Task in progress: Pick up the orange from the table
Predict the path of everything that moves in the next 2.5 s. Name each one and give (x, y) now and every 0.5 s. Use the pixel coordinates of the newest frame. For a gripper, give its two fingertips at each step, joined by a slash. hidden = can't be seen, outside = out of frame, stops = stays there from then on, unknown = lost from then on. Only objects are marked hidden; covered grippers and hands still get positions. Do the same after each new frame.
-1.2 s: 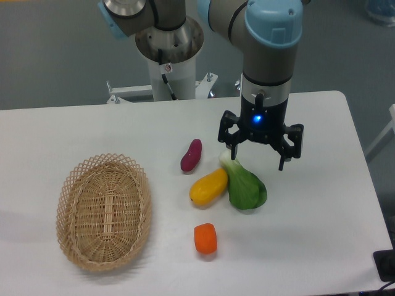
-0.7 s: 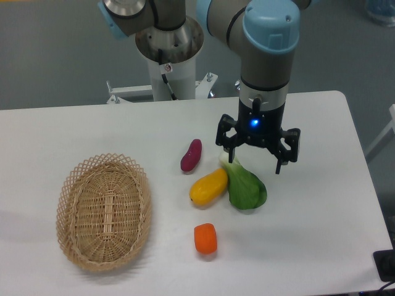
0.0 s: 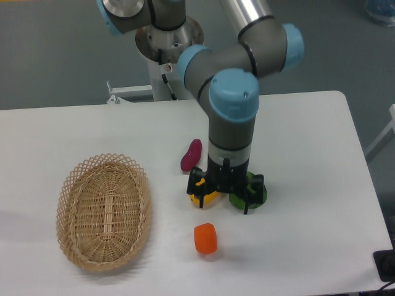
gripper: (242, 212)/(202, 206) (228, 226)/(192, 220) (219, 235)/(185, 228) (222, 240)/(188, 233) (217, 239)/(191, 234) (215, 239)/(195, 235)

